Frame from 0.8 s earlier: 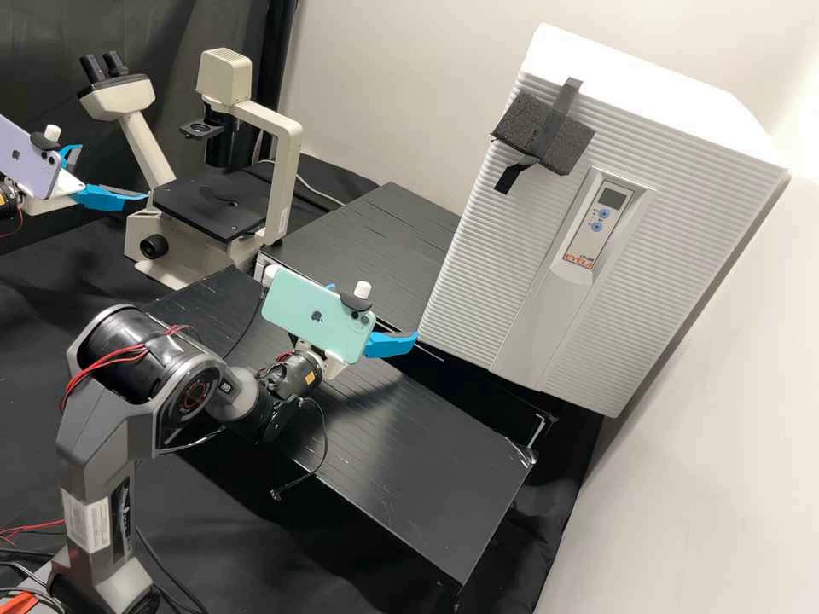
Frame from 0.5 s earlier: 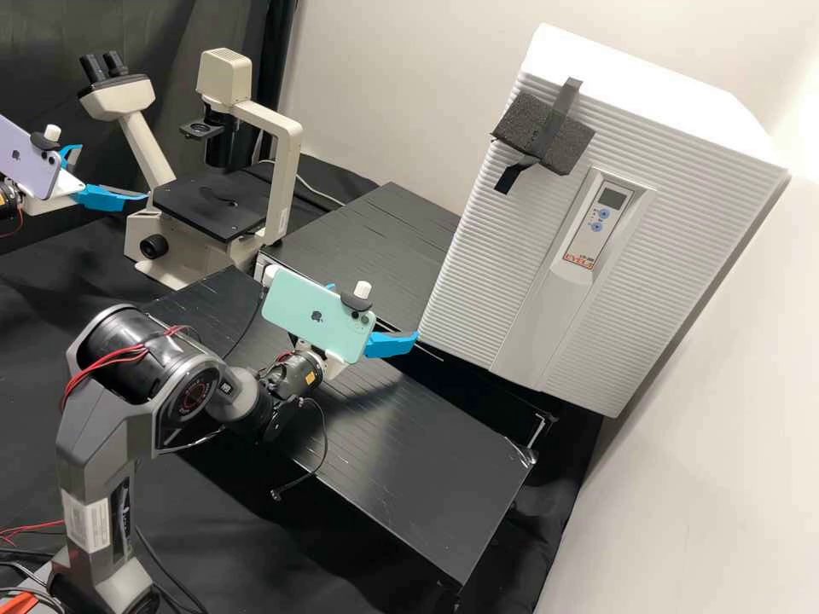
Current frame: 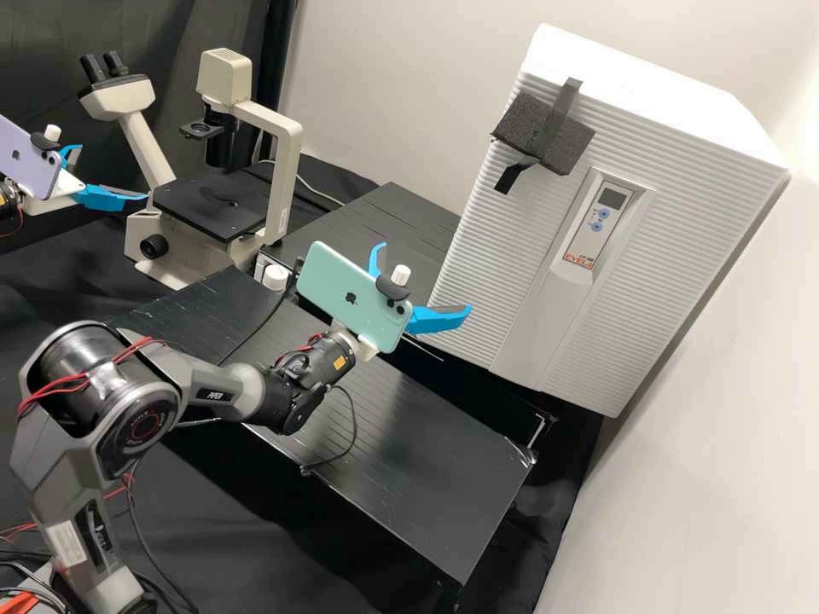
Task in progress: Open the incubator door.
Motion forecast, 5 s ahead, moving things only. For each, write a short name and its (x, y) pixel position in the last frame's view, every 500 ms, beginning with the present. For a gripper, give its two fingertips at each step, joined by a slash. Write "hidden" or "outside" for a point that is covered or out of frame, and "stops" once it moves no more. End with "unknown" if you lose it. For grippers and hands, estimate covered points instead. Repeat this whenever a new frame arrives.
white ribbed incubator door: (589, 246) (589, 246) (589, 246) (589, 246) (589, 246) (589, 246) (589, 246) (589, 246) (590, 247) (591, 253) (596, 263)
robot's right gripper: (464, 314)/(381, 253) (515, 287)/(435, 218) (527, 255)/(445, 189) (533, 274)/(458, 211) (524, 265)/(477, 225) (520, 262)/(473, 220) (515, 260)/(467, 219) (512, 261)/(464, 221) (508, 264)/(460, 224) (513, 282)/(461, 239) (530, 341)/(448, 258)

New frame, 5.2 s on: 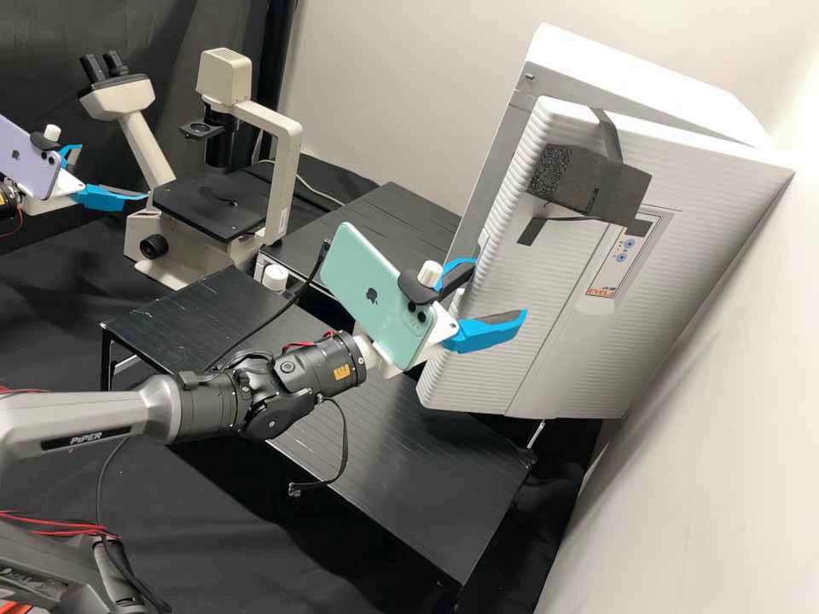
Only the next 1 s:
white ribbed incubator door: (598, 267) (604, 276) (611, 284)
robot's right gripper: (529, 352)/(451, 259) (532, 389)/(466, 278) (522, 412)/(467, 284)

